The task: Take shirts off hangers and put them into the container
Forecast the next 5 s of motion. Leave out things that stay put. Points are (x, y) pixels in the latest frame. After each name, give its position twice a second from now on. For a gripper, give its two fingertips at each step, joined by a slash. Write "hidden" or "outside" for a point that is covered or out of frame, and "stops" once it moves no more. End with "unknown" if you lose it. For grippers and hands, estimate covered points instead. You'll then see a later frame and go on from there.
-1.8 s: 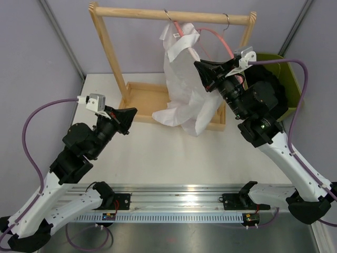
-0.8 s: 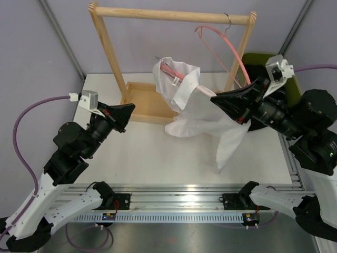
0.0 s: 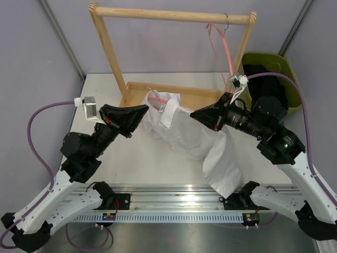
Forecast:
white shirt: (198, 139) (199, 139) (200, 139) (200, 138) (201, 137) (201, 139) (202, 139) (201, 138) (200, 130) (191, 113) (182, 113)
pink hanger with wavy bar: (178, 115) (179, 113) (180, 111) (181, 109) (182, 107) (182, 111) (183, 112) (184, 110) (186, 95) (177, 75) (153, 69)
robot's left gripper: (148, 106)/(148, 106) (165, 105)/(166, 106) (162, 102)/(168, 106) (160, 98)/(167, 101) (164, 93)/(170, 96) (157, 87)/(163, 90) (171, 88)/(174, 89) (172, 86)/(173, 87) (180, 64)/(182, 64) (165, 38)/(167, 38) (144, 29)/(146, 29)
robot's right gripper: (192, 113)/(193, 112) (195, 112)/(196, 112) (196, 113)/(197, 112) (197, 113)/(198, 112) (198, 111)/(199, 110) (198, 114)/(199, 113) (199, 115)/(200, 114) (197, 117)/(204, 109) (199, 124)/(210, 110) (207, 129)/(208, 128) (218, 131)/(218, 131)

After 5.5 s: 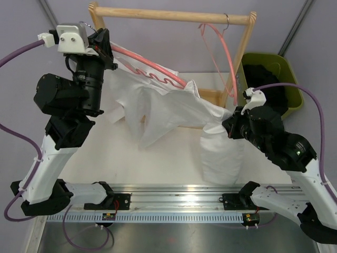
white shirt: (171, 114) (177, 123) (173, 123) (177, 133) (187, 143) (180, 149) (178, 151) stops
pink hanger with wavy bar: (125, 63) (135, 86) (125, 100) (149, 111) (150, 136) (145, 136) (158, 127) (167, 125) (176, 123) (183, 122) (186, 121)
robot's left gripper: (101, 28)/(102, 27) (113, 58)/(114, 58) (98, 68)/(100, 68) (140, 76)/(141, 76) (152, 106)/(153, 105) (138, 112)/(139, 112) (151, 99)/(152, 99) (178, 100)/(179, 101) (184, 92)/(185, 93) (182, 94)/(183, 95) (179, 91)/(180, 91)
robot's right gripper: (225, 123)/(225, 123) (225, 125)/(225, 125) (223, 124)/(223, 124) (218, 122)/(218, 122) (215, 117)/(219, 117) (212, 112)/(229, 110) (204, 114)/(221, 109) (196, 110)/(210, 100) (186, 120)/(195, 115) (192, 120)/(195, 118) (195, 122)/(196, 121)

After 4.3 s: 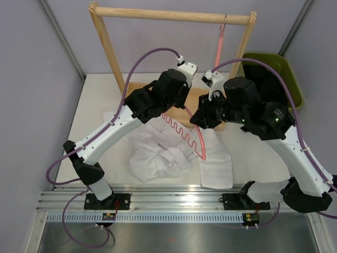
pink hanger with wavy bar: (182, 122) (185, 121) (187, 120) (181, 114) (180, 94) (197, 73) (209, 66) (197, 56) (200, 52) (203, 51) (204, 52)
robot's left gripper: (183, 95)/(184, 95) (180, 91)/(181, 92) (167, 88)/(186, 96) (140, 90)/(164, 93) (129, 95)/(151, 97) (130, 99)/(152, 101) (130, 100)/(153, 102) (131, 102)/(153, 103) (128, 103)/(150, 105) stops
robot's right gripper: (191, 120)/(195, 118) (193, 123)/(196, 122) (197, 124)/(198, 123) (193, 124)/(194, 123) (192, 103)/(194, 103) (206, 86)/(208, 86) (216, 79)/(218, 79) (200, 70)/(202, 70) (198, 60)/(200, 60) (199, 64)/(211, 64) (210, 91)/(233, 89)

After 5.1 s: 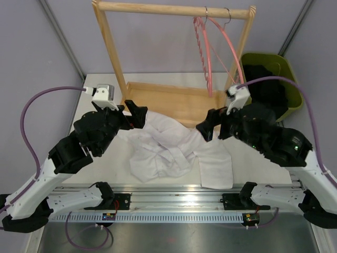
white shirt: (176, 149) (176, 149) (176, 149) (176, 150) (178, 150) (179, 148) (189, 144) (210, 144) (238, 135) (249, 112) (260, 89)
pink hanger with wavy bar: (204, 52) (204, 52) (202, 52) (204, 52) (203, 52) (207, 53) (212, 49) (199, 45) (201, 54) (202, 53) (203, 52)
robot's left gripper: (124, 106)/(146, 107) (121, 110)/(142, 110) (119, 111)/(140, 112) (118, 112)/(139, 112) (117, 112)/(138, 112) (117, 112)/(138, 112) (117, 112)/(138, 112) (120, 113)/(141, 114) (120, 113)/(141, 114) (121, 114)/(142, 115) (123, 113)/(144, 115)
robot's right gripper: (196, 126)/(216, 119) (164, 159)/(180, 148) (157, 150)/(173, 142) (154, 151)/(169, 144) (160, 156)/(170, 151) (178, 147)/(178, 147) (219, 136)/(219, 136) (251, 119)/(251, 119) (280, 104)/(280, 104) (295, 63)/(295, 63) (308, 31)/(308, 31)

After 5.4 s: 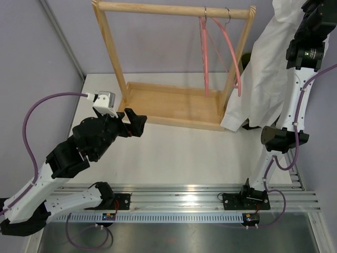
white shirt: (269, 71) (276, 53) (277, 62) (277, 72) (276, 82) (275, 93) (272, 92) (267, 91) (268, 91) stops
robot's left gripper: (125, 114)/(146, 116) (132, 110)/(152, 112) (137, 109)/(157, 111) (138, 111)/(156, 112) (136, 112)/(154, 113) (131, 115)/(148, 116) (128, 115)/(145, 117) (126, 114)/(144, 116) (124, 114)/(141, 117) (126, 114)/(143, 116) (131, 116)/(148, 119)
robot's right gripper: outside outside outside (285, 41)/(285, 41) (260, 89)/(260, 89) (250, 96)/(260, 100) (260, 77)/(276, 86) (266, 46)/(285, 55) (237, 76)/(253, 71) (243, 109)/(261, 117) (237, 117)/(251, 130)

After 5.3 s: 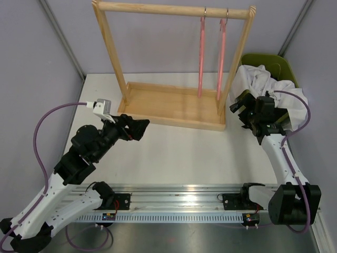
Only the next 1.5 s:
robot's right gripper: (231, 107)/(244, 119) (197, 108)/(210, 104) (193, 110)/(206, 104) (197, 110)/(210, 102)

